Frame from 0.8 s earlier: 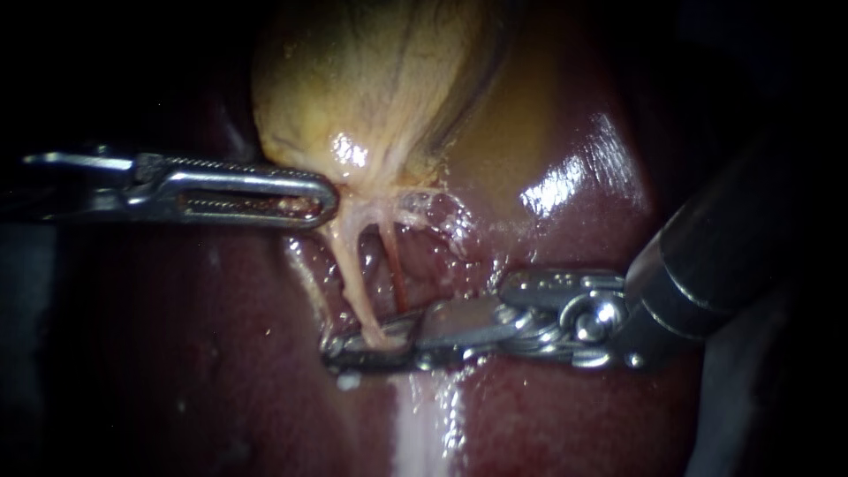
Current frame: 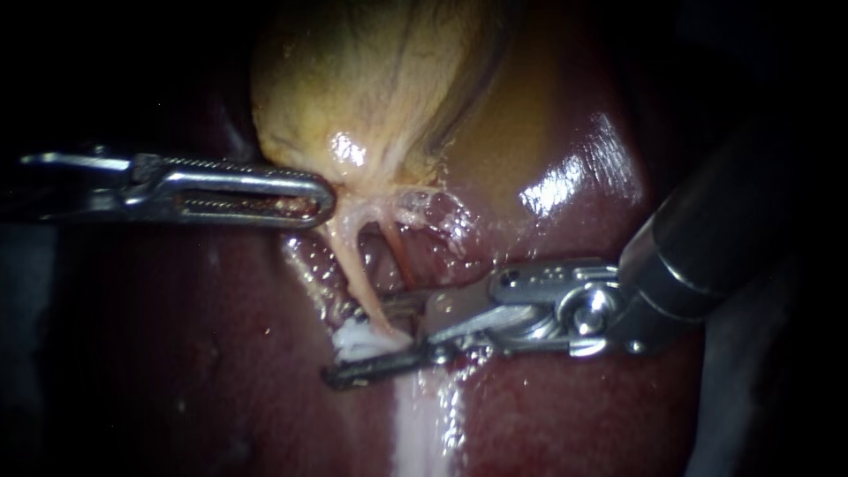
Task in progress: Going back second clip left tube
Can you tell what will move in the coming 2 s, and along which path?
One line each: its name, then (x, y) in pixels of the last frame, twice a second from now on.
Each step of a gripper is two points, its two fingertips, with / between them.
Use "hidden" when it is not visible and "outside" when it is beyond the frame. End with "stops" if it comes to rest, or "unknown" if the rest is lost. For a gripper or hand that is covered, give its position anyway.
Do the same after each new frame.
white surgical clip: (370, 339) (375, 341) (374, 343) (379, 346) (385, 349)
left gripper: (334, 199)/(329, 208) (333, 199)/(327, 208) (334, 199)/(329, 208) (357, 197)/(351, 206) (379, 195)/(374, 205)
right gripper: (342, 311)/(323, 379) (386, 303)/(363, 374) (458, 265)/(454, 350) (482, 250)/(481, 335) (506, 234)/(507, 321)

